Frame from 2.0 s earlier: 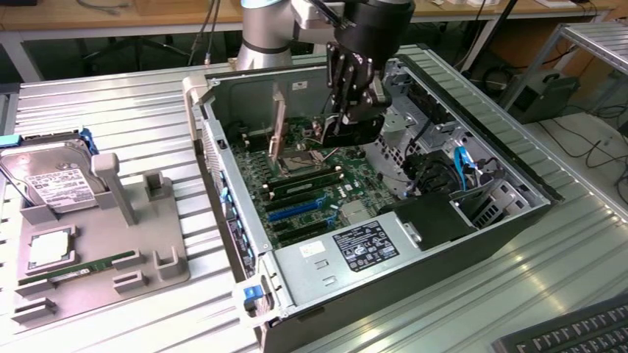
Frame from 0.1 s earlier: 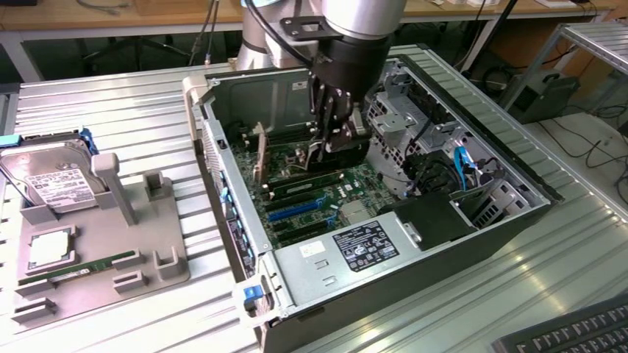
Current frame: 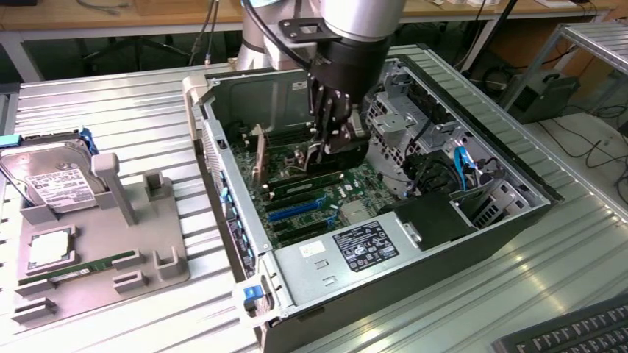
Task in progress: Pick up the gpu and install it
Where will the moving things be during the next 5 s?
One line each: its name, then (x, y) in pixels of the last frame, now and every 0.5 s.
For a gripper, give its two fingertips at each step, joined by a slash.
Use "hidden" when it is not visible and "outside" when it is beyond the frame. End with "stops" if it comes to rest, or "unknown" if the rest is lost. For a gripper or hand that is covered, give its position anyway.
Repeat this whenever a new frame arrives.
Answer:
graphics card with metal bracket: (315, 159) (312, 164) (309, 168) (307, 170) (306, 172) (304, 174) (303, 176) (302, 179) (300, 181) (299, 184) (298, 186)
gripper: (321, 151)/(326, 160) (317, 157)/(321, 166) (315, 161)/(319, 170) (314, 163)/(318, 172) (313, 164)/(317, 173) (311, 166)/(315, 175) (310, 169)/(314, 178) (309, 173)/(313, 182) (308, 177)/(312, 185) (307, 179)/(311, 188) (305, 182)/(310, 191)

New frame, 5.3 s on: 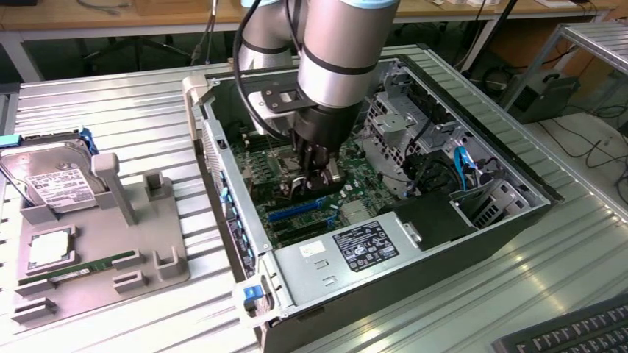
graphics card with metal bracket: (297, 187) (296, 190) (295, 193) (294, 195) (294, 198) (293, 199) stops
gripper: (305, 183)/(309, 192) (304, 185)/(308, 194) (303, 188)/(307, 197) (302, 191)/(306, 199) (302, 192)/(306, 200) stops

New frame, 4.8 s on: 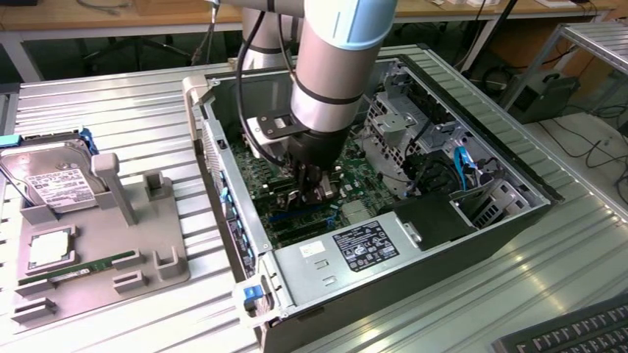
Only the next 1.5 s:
gripper: (300, 195)/(304, 204) (299, 196)/(303, 204) (298, 193)/(302, 201) (300, 184)/(303, 190)

